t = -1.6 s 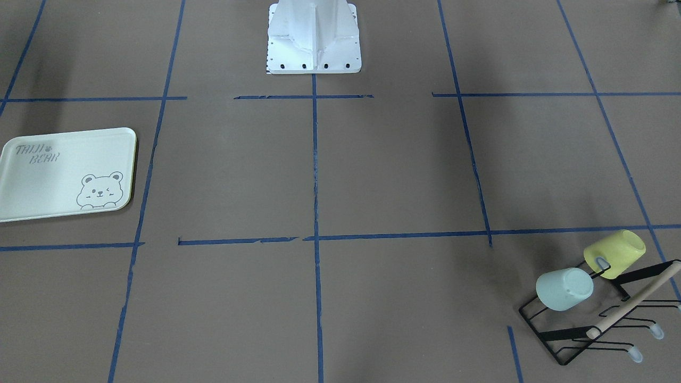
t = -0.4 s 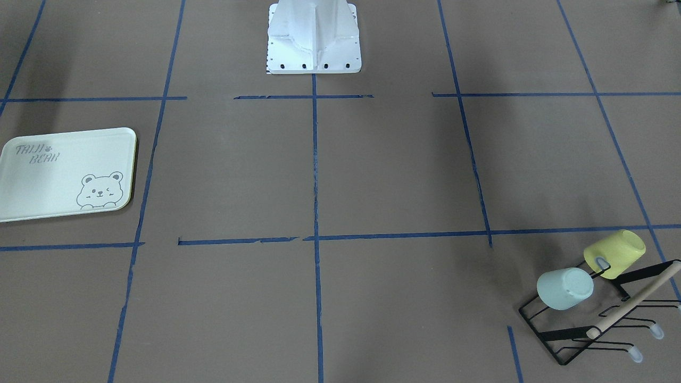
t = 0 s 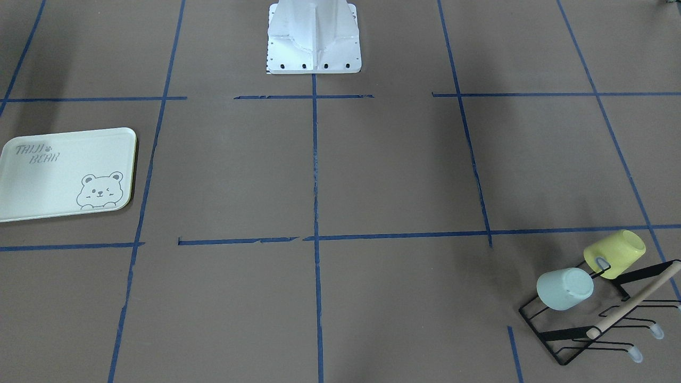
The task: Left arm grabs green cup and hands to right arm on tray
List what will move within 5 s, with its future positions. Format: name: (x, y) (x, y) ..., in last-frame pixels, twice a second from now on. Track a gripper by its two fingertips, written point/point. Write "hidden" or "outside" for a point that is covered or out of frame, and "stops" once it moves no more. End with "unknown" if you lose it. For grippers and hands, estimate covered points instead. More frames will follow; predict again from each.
robot's left gripper: outside outside outside/(678, 94) (662, 148)/(619, 143) (624, 225)/(576, 227) (611, 273)/(565, 280) (601, 276)/(556, 285) (591, 272)/(547, 280) (590, 272)/(548, 280) (592, 275)/(549, 282) (592, 280)/(551, 287)

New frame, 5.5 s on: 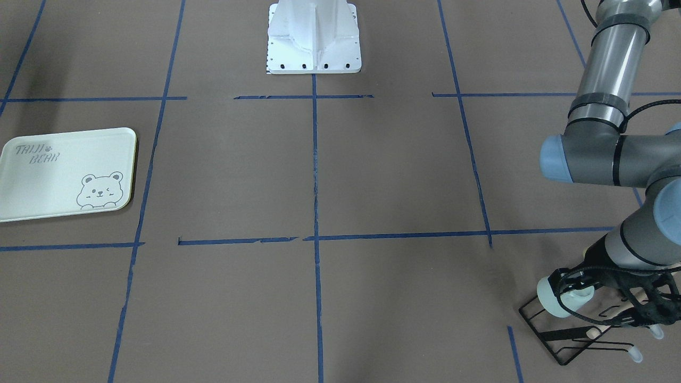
pale green cup: (565, 295) (594, 269) (520, 231) (428, 191) (367, 146) (331, 97) (322, 80) (319, 70) (315, 58) (311, 36) (307, 14)
robot's left gripper: (587, 286)/(557, 291) (622, 265)/(588, 269) (600, 225)/(564, 228) (456, 184)/(427, 184) (363, 134)/(341, 129) (343, 94)/(329, 81) (336, 79)/(328, 64) (332, 73)/(325, 58) (329, 65)/(324, 49) (324, 41)/(322, 25) (316, 18)/outside
robot's right gripper: outside outside outside outside outside (51, 105)/(10, 132) (84, 77)/(43, 106) (116, 68)/(87, 98) (194, 39)/(179, 74) outside/(241, 31) outside/(259, 12)

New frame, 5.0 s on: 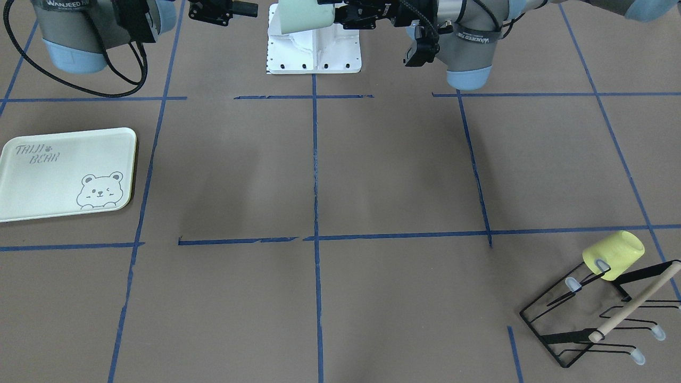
pale green cup: (306, 13) (300, 7) (295, 3) (295, 1) (295, 0) (284, 4) (192, 40) (105, 82) (23, 135) (29, 148) (41, 159)
robot's left gripper: (316, 17)/outside (307, 7)/outside (304, 6)/outside (303, 5)/outside (304, 4)/outside (311, 9)/outside (319, 29)/(319, 5) (344, 104)/(332, 87) (398, 151)/(368, 145) (454, 129)/(415, 131) (471, 128)/(431, 130)
robot's right gripper: outside/(260, 12) outside/(267, 7) outside/(276, 0) outside outside outside (205, 2)/(205, 4) (87, 78)/(87, 79) (21, 128)/(20, 128) (35, 151)/(33, 151) (54, 160)/(52, 160)

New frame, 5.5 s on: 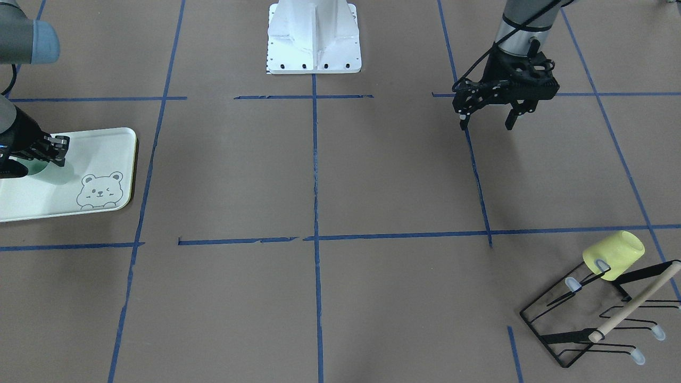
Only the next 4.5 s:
robot's left gripper: (506, 129)/(464, 129) (563, 121)/(519, 116) (661, 117)/(615, 108) outside outside outside/(678, 102) outside stops
robot's right gripper: (61, 163)/(58, 163) (64, 163)/(45, 163) (10, 139)/outside outside outside outside outside stops

